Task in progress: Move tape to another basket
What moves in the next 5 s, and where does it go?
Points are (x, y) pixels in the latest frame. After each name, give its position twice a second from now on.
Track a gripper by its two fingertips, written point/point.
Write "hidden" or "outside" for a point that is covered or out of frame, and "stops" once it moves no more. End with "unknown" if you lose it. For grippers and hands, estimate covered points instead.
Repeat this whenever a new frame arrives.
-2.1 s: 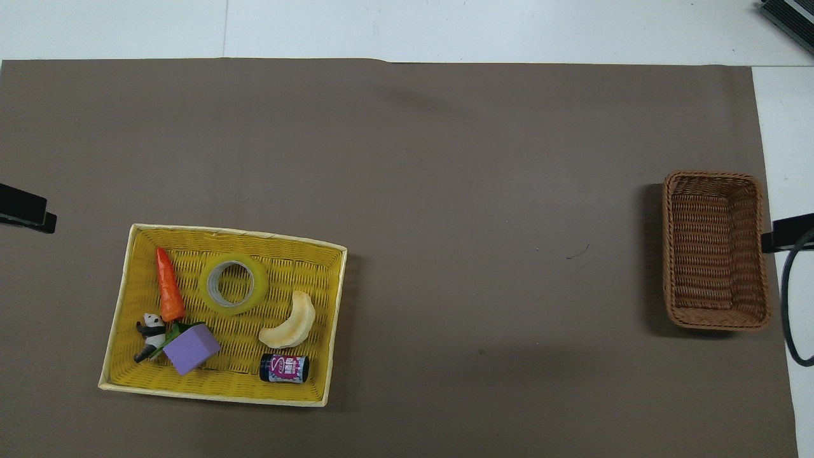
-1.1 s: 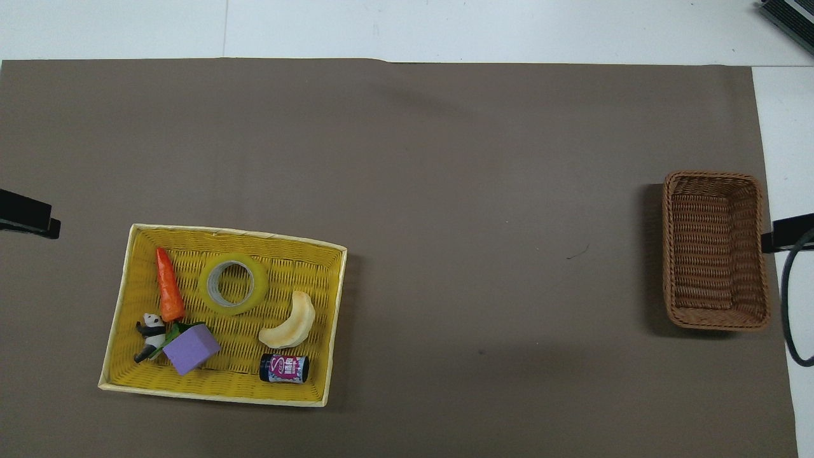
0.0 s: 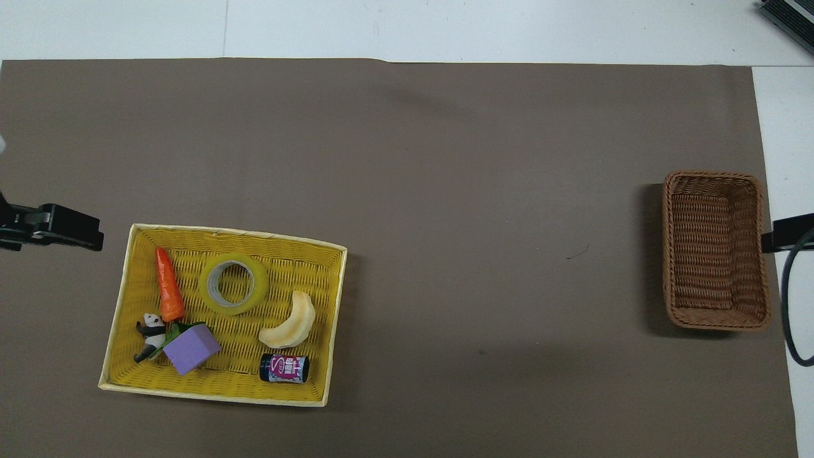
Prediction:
yellow tape roll: (234, 282) (234, 282) (234, 282) (234, 282) (234, 282) (234, 282) (234, 282) (239, 288) (228, 280) (214, 261) (255, 248)
robot's left gripper: (93, 240)/(16, 241) (156, 246)/(78, 250) (173, 256)/(95, 260) (172, 267)/(97, 269) (175, 275)/(108, 270) (197, 286)/(141, 280) (222, 290)/(172, 285) (223, 288)/(204, 286) (212, 281)/(201, 280) (189, 257)/(177, 258) (221, 250)/(209, 252)

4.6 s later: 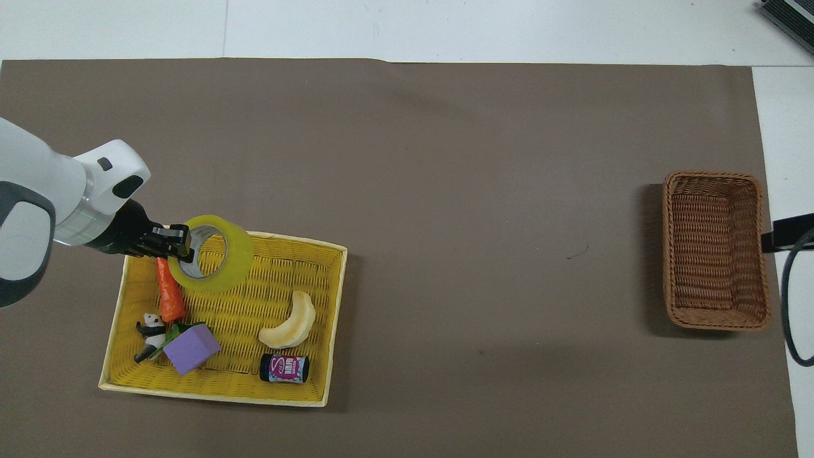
yellow tape roll: (211, 254) (272, 246) (344, 263) (412, 280) (425, 276) (464, 270) (502, 280) (527, 288) (542, 293) (584, 276) (688, 254)
robot's left gripper: (188, 254)/(175, 255) (248, 251)/(237, 254) (323, 266)/(312, 271) (385, 290)/(372, 295) (398, 288)/(386, 294) (438, 284)/(426, 291) (474, 292)/(461, 300) (504, 302)/(491, 309) (512, 303)/(498, 310) (492, 259)/(442, 301) (318, 222)/(271, 263)
robot's right gripper: outside/(769, 243) outside/(769, 243) outside/(740, 238) (715, 229)/(658, 223) (635, 246)/(599, 224) (578, 268)/(551, 241) (562, 275)/(533, 257) (559, 275)/(530, 264) (547, 275)/(530, 269) (557, 272)/(554, 271) (658, 250)/(658, 250)

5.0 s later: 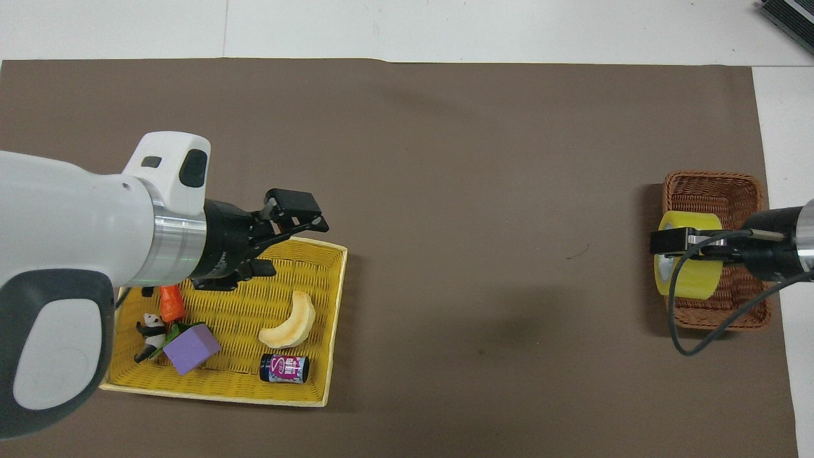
yellow tape roll: (688, 254) (724, 229) (719, 230) (713, 232) (706, 241) (706, 246) stops
robot's left gripper: (318, 222)/(271, 263) (159, 217)/(100, 233) (90, 221)/(14, 220) (81, 207)/(6, 208) (81, 208)/(6, 208) (80, 208)/(5, 209) (67, 207)/outside stops
robot's right gripper: (658, 250)/(658, 250) (705, 235)/(705, 235) (736, 230)/(736, 230) (707, 240)/(707, 240) (699, 249)/(696, 252) (720, 237)/(684, 256) (741, 187)/(679, 201) (777, 201)/(703, 194) (776, 221)/(701, 213) (745, 246)/(669, 238) (788, 251)/(710, 240)

